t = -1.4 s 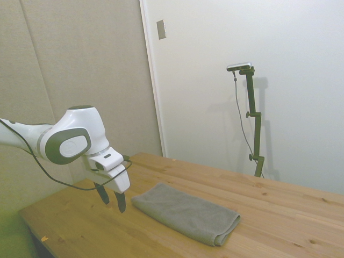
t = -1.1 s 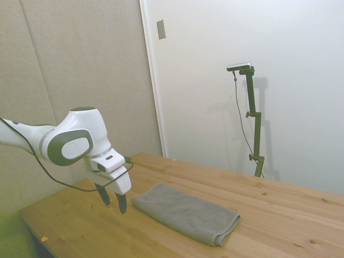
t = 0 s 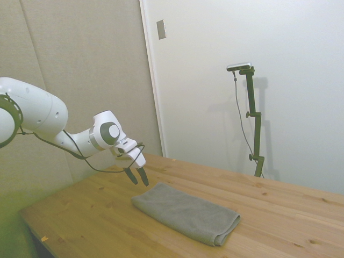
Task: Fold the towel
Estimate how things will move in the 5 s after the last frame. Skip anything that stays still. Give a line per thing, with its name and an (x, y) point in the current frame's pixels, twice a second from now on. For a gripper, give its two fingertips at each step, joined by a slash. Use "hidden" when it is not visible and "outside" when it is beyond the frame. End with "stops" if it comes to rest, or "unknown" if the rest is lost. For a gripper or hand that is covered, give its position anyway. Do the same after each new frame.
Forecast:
gray towel: (186, 213) (186, 213) (186, 213) (186, 213) (186, 213) (186, 212) (186, 211) (189, 210) (193, 211) (197, 211) (199, 216)
gripper: (147, 184)/(137, 182) (147, 187)/(139, 187) (153, 189)/(144, 190) (159, 193)/(151, 193) (160, 195)/(152, 195) (159, 197)/(155, 197) (159, 193)/(158, 192) (162, 181)/(162, 181) (173, 187)/(173, 187) (184, 192)/(184, 191) (195, 201)/(195, 201)

